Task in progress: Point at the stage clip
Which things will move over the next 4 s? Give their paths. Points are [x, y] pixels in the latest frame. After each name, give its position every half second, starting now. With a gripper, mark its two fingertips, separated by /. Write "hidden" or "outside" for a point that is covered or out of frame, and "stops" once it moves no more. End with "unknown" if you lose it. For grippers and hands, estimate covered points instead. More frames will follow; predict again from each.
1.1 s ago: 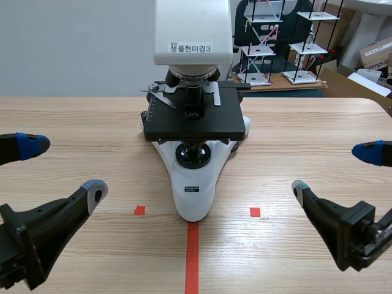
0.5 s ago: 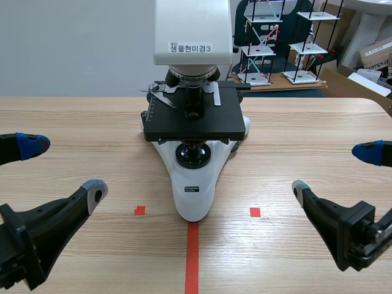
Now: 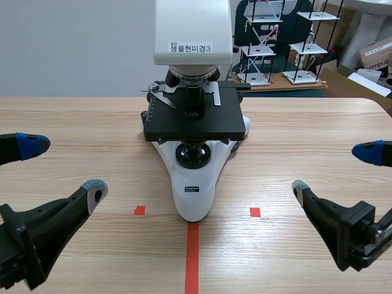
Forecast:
robot's left gripper: [50, 150]/[99, 188] [52, 145]/[101, 183] [85, 133]/[120, 167] [125, 113]/[125, 113] [135, 95]/[135, 95] [141, 95]/[141, 95] stops

